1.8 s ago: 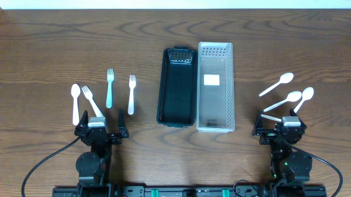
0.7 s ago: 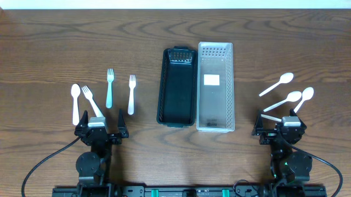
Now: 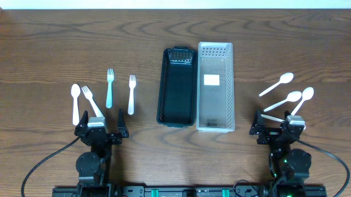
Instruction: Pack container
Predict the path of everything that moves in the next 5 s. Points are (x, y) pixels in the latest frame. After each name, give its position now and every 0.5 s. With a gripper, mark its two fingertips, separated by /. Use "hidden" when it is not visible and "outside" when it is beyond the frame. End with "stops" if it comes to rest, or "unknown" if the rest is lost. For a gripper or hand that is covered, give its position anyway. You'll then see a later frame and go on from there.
robot's left gripper: (89, 112)/(119, 110) (84, 109)/(114, 105) (96, 90)/(125, 84) (109, 89)/(133, 82) (116, 92)/(140, 90) (117, 93)/(140, 93) (120, 92)/(144, 94) (125, 92)/(140, 94) (129, 92)/(133, 93) (130, 93)/(131, 93) (128, 84)/(129, 84)
robot's right gripper: (257, 109)/(284, 111) (260, 97)/(289, 101) (259, 88)/(288, 93) (258, 93)/(287, 98) (258, 94)/(287, 99) stops

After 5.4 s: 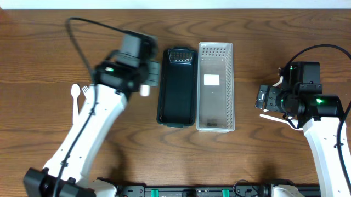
white plastic fork: (147, 71) (177, 83) (177, 96) (172, 95) stops
robot's left gripper: (150, 67)/(150, 67) (178, 79)/(178, 79) (174, 89)/(181, 91) (140, 49)/(166, 56) (77, 68)/(104, 65) (96, 84)/(118, 83) (100, 84)/(121, 85) (102, 88)/(124, 89) (108, 88)/(118, 89) (110, 88)/(114, 89) (112, 89)/(112, 89)

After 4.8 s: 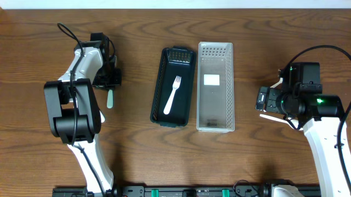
mint green plastic fork: (111, 88) (111, 90) (150, 63) (162, 79) (168, 89) (164, 91) stops
robot's left gripper: (112, 89)/(112, 89) (112, 89)/(112, 89) (154, 64)/(154, 65) (170, 79)/(171, 79) (168, 85)/(174, 87) (152, 59)/(174, 69) (64, 67)/(95, 65) (76, 95)/(99, 87) (89, 97)/(109, 86) (90, 98)/(110, 88) (90, 104)/(109, 93)

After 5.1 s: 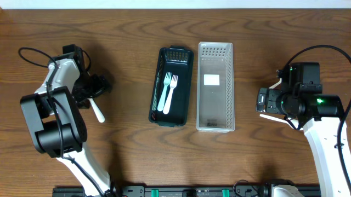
white plastic fork: (93, 104) (93, 104) (93, 104) (93, 104) (93, 104) (97, 97) (104, 85) (153, 81) (168, 86) (172, 93) (177, 100)
robot's left gripper: (88, 104)/(108, 93) (89, 103)/(107, 93) (88, 106)/(106, 96) (92, 105)/(102, 100) (94, 104)/(97, 103) (95, 104)/(96, 104) (102, 86)/(102, 86) (161, 78)/(162, 78) (172, 90)/(174, 92) (157, 71)/(170, 78) (44, 60)/(76, 57)

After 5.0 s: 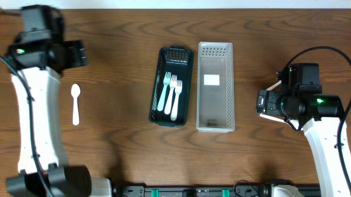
white plastic spoon: (76, 104) (76, 104) (76, 104) (76, 104) (76, 104) (76, 102) (77, 101) (77, 99) (121, 74) (163, 75) (170, 88)
robot's left gripper: (44, 60)/(76, 57) (53, 93)/(77, 87) (60, 94)/(82, 90) (66, 101)/(87, 97) (67, 102)/(86, 98) (72, 102)/(77, 101) (73, 102)/(74, 102) (78, 95)/(79, 95) (125, 61)/(126, 61) (171, 76)/(171, 76) (168, 81)/(178, 86)

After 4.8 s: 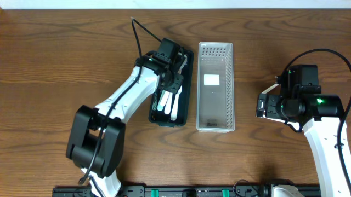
white plastic spoon: (172, 84) (167, 94) stops
white plastic spoon: (277, 84) (277, 84) (277, 84) (277, 84) (277, 84) (277, 84) (276, 81) (274, 76) (273, 70) (230, 62) (217, 75)
robot's left gripper: (171, 82)/(175, 84) (165, 65)/(179, 73) (93, 59)/(123, 59) (85, 73)/(111, 67) (87, 75)/(113, 69) stops
robot's right gripper: (258, 106)/(287, 111) (257, 100)/(286, 105) (293, 61)/(317, 83) (271, 70)/(291, 87) (267, 75)/(285, 91) (267, 73)/(283, 88) (272, 79)/(279, 86) (275, 82)/(275, 82) (273, 74)/(273, 74) (225, 56)/(225, 56) (214, 81)/(214, 81)

